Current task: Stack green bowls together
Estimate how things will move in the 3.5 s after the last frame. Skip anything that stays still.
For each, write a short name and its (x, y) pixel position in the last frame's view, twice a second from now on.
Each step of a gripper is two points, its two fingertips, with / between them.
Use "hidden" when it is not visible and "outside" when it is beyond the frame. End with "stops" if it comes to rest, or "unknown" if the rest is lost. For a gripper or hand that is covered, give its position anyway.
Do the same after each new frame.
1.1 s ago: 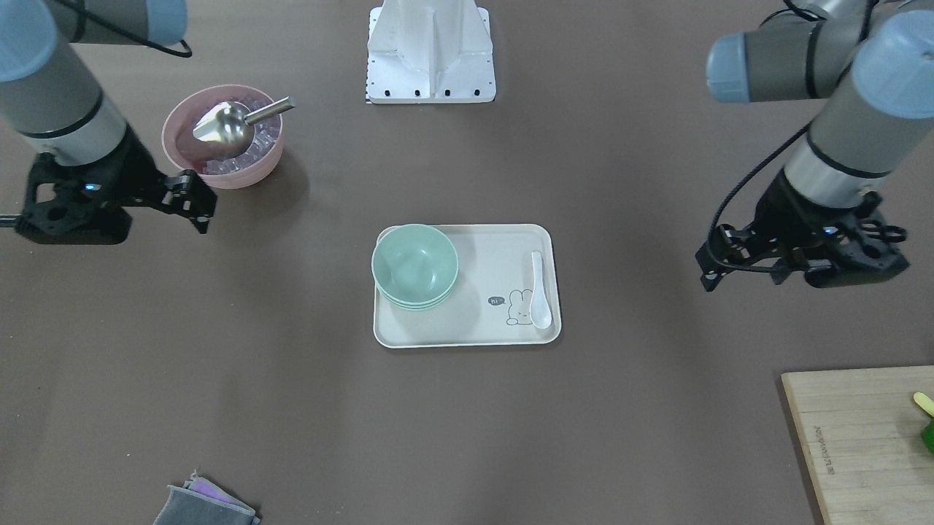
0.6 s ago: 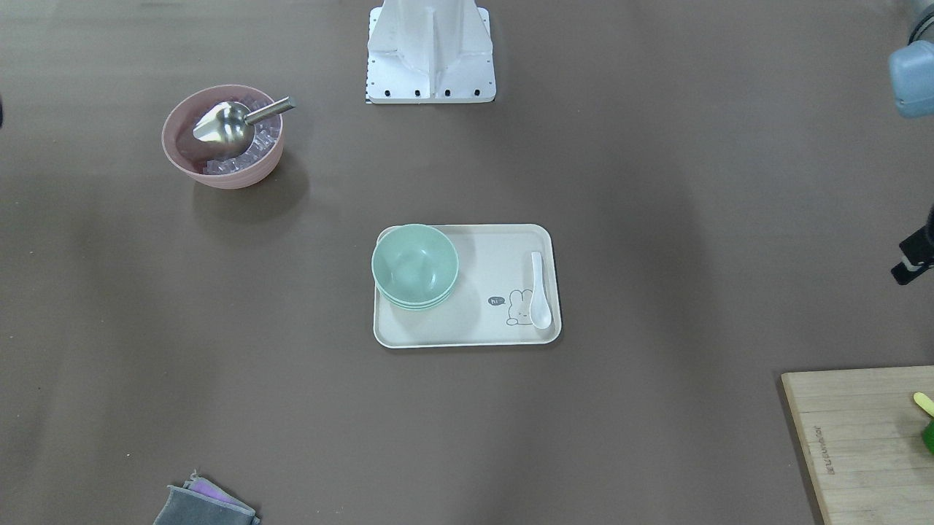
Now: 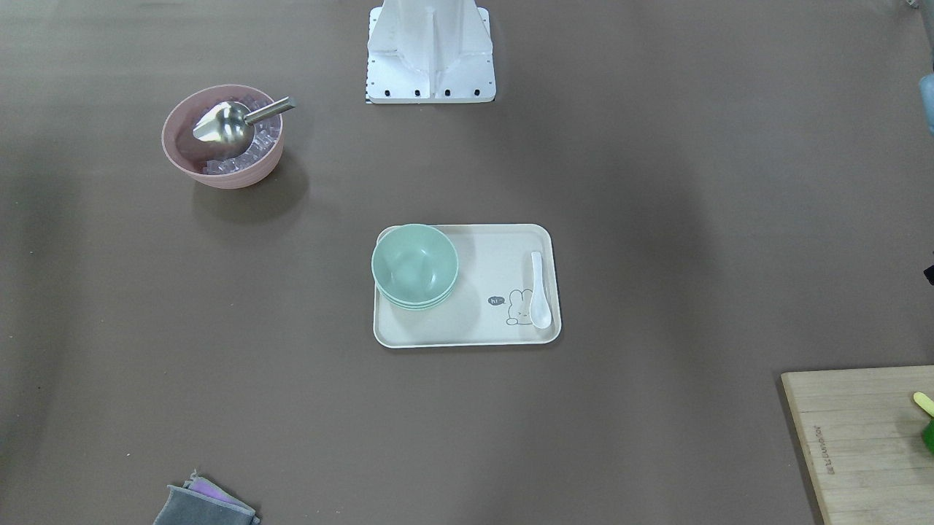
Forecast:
robot's left gripper: outside/(931, 281) outside outside outside stops

